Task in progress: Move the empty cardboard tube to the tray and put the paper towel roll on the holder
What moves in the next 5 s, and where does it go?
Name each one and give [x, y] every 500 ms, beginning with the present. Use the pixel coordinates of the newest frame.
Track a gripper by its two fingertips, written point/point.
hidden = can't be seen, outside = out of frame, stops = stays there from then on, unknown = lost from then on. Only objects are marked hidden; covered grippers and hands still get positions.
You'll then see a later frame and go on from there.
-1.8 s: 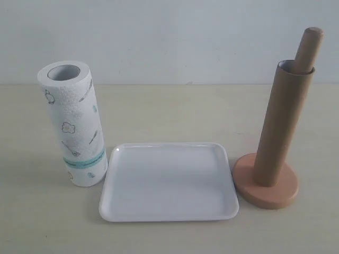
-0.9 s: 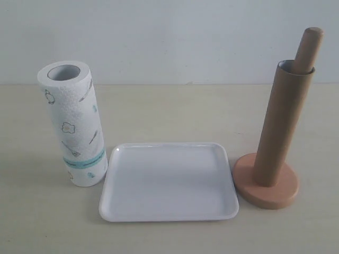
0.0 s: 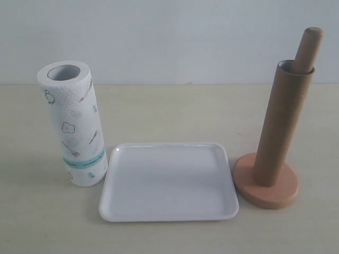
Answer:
robot's right gripper: outside outside outside outside outside [335, 149]/outside [294, 162]/[321, 154] [278, 124]/[326, 123] [270, 130]/[320, 110] [258, 109]/[304, 90] [260, 103]/[282, 95]

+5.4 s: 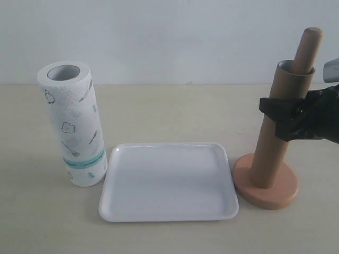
brown cardboard tube: [279, 126] [278, 124] hidden hidden hidden [179, 100] [177, 106] [199, 98] [200, 118] [184, 142] [176, 161]
robot's right gripper: [260, 103]/[282, 95] [258, 100]/[281, 92] [283, 52]/[310, 44] outside outside [142, 102]/[163, 81] [133, 87]/[155, 71] [155, 94]/[164, 65] [164, 131]/[167, 102] [150, 164]/[150, 137] [140, 174]/[143, 148]

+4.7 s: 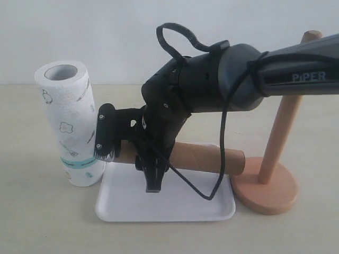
brown cardboard tube: [177, 156] [174, 165] [171, 174] [169, 186] [170, 190] [169, 181] [169, 178] [169, 184] [170, 190] [170, 188] [169, 181]
robot's right gripper: [146, 170]/[147, 144] [140, 177]/[144, 148] [148, 188]/[154, 151] [170, 140]/[171, 140] [222, 187]/[222, 187] [312, 247]/[312, 247] outside outside outside outside outside

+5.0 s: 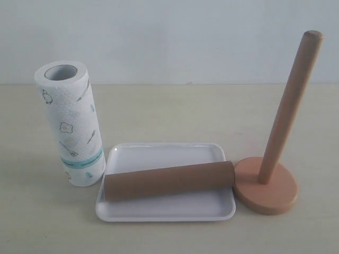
brown cardboard tube: [169, 181] [169, 184] [170, 188] [170, 189] [170, 185] [169, 184] [169, 185] [169, 184] [170, 188] stops
white printed paper towel roll: [72, 123] [72, 123] [72, 123] [72, 123] [72, 123] [72, 123] [72, 123] [72, 123] [72, 123] [72, 123] [79, 123]
robot's left gripper: outside outside outside outside outside outside [8, 128]/[10, 129] [26, 127]/[66, 144] [28, 100]/[72, 120] [50, 103]/[90, 123] [91, 107]/[113, 125]

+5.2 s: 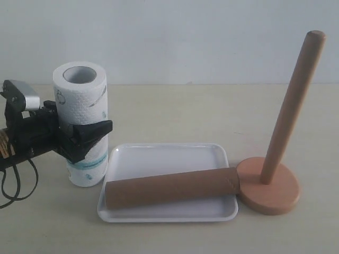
white printed paper towel roll: [83, 123] [6, 45] [10, 48] hidden hidden [323, 2] [316, 4] [310, 10] [307, 19] [304, 30] [303, 55]
robot's left gripper: [91, 106]/[113, 124] outside/[7, 1] outside outside outside outside outside outside outside outside [308, 21]/outside

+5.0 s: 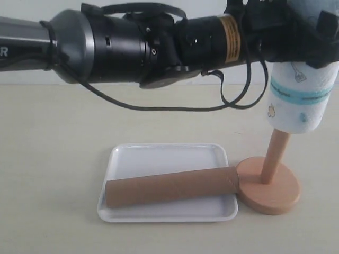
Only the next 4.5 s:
brown cardboard tube: [172, 187] [169, 187] [164, 187] stops
white printed paper towel roll: [306, 53] [278, 94] [269, 122] [274, 132] [280, 135] stops
white rectangular tray: [168, 183] [165, 183] [161, 183] stops
robot's left gripper: [311, 17]/outside [270, 80]/[308, 97] [266, 107]/[302, 124] [266, 93]/[311, 111] [269, 19]/[326, 53] outside outside outside [10, 87]/[10, 91] outside

